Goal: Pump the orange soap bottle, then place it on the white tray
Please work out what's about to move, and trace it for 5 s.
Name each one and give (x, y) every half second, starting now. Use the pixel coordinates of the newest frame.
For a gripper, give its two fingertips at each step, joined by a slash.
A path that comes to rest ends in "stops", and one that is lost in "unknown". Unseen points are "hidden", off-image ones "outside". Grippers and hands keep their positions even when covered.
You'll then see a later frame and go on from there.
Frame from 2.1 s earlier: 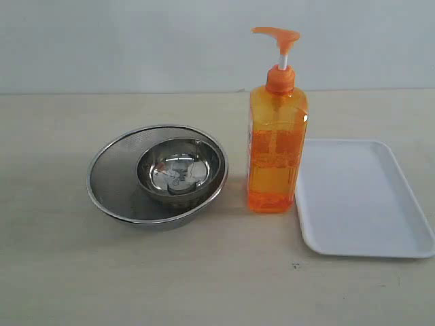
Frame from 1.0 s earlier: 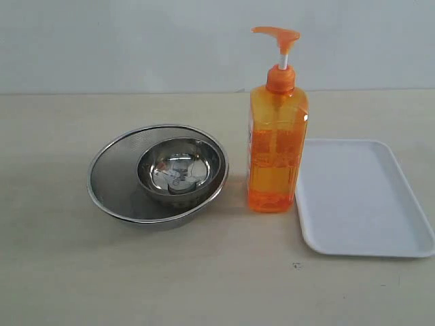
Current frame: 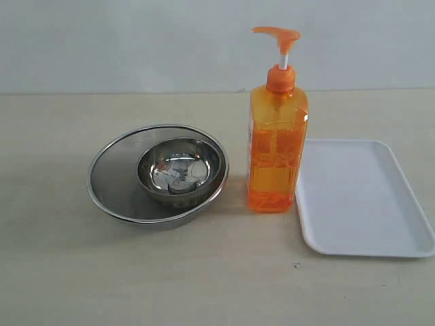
robot's right gripper: outside outside outside outside outside (367, 19)/(416, 7) (270, 99)/(325, 73) (265, 153)/(315, 136) (265, 161)/(314, 153) (257, 172)/(322, 158) (258, 172)/(323, 157)

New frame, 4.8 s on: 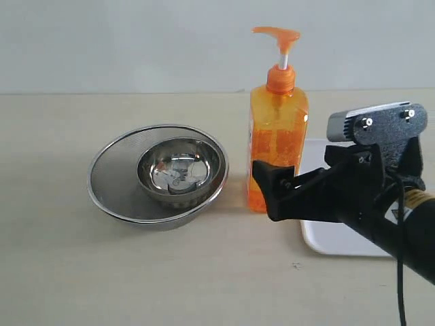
robot's right gripper: (256, 168)/(322, 153) (256, 168)/(321, 154) (242, 152)/(305, 142) (241, 149)/(304, 139) (245, 142)/(308, 132) (238, 134)/(301, 124) (244, 138)/(307, 129) (249, 143)/(310, 134) (256, 144)/(299, 137) (253, 144)/(296, 137) (253, 144)/(295, 138)

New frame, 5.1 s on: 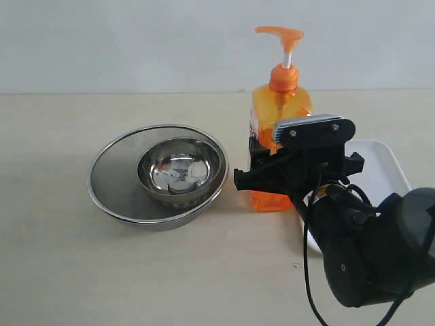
orange soap pump bottle: (279, 134) (274, 134) (273, 134) (272, 134) (264, 136) (261, 136) stops
robot's left gripper: outside outside outside (43, 45)/(43, 50) (136, 18)/(138, 65) (157, 9)/(161, 57) (173, 16)/(177, 62) (214, 10)/(218, 54) (228, 38)/(230, 66) (229, 30)/(231, 44) (226, 29)/(228, 43)
robot's right gripper: (253, 144)/(295, 138) (248, 145)/(290, 138) (246, 146)/(288, 139) (246, 147)/(288, 139) (240, 149)/(281, 140) (241, 153)/(282, 136) stops

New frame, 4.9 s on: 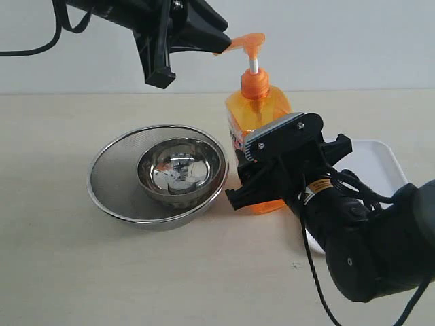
robot's left gripper: (227, 31)/(229, 45) (222, 13)/(230, 55) (229, 47)/(233, 66) (230, 50)/(231, 56) (229, 46)/(232, 64) (230, 51)/(233, 70) (224, 35)/(229, 54) (212, 33)/(217, 53) outside outside outside

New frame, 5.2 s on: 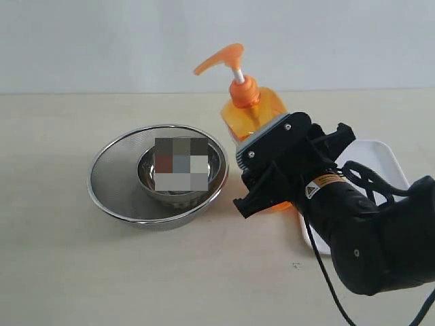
orange soap pump bottle: (260, 138) (257, 137) (255, 137) (254, 137) (253, 137) (252, 137) (252, 137) (251, 137) (254, 135) stops
robot's left gripper: outside outside outside outside/(158, 0) (189, 33)/(190, 35) (199, 32)/(200, 34) (205, 38)/(207, 39) (211, 52)/(212, 53) (213, 54)/(215, 55) (218, 56)/(220, 58) (219, 57)/(220, 59)
robot's right gripper: (248, 159)/(284, 132) (241, 157)/(275, 128) stops

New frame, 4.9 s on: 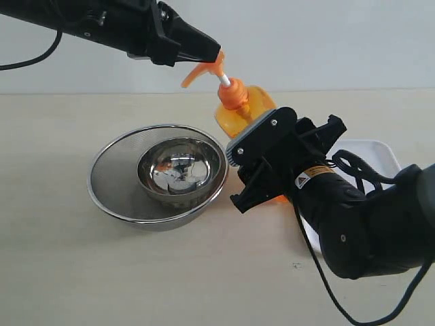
orange soap pump bottle: (256, 135) (256, 135) (256, 136) (257, 136) (258, 135) (251, 137) (247, 137) (247, 136) (247, 135) (249, 134) (254, 132)
robot's left gripper: (219, 57)/(220, 59) (219, 58)/(220, 60) (219, 59)/(221, 60) (219, 59)/(220, 61) (223, 65)/(225, 66) (213, 59)/(214, 60) (175, 25)/(178, 29) (122, 3)/(126, 5) (67, 82)/(70, 84) (32, 160)/(34, 163) outside
robot's right gripper: (242, 155)/(275, 127) (242, 155)/(275, 127) (241, 155)/(274, 127) (241, 155)/(273, 127) (242, 155)/(275, 127) (239, 155)/(271, 127) (233, 157)/(266, 128) (233, 157)/(266, 128) (233, 156)/(267, 128) (234, 153)/(269, 128) (237, 150)/(274, 128)

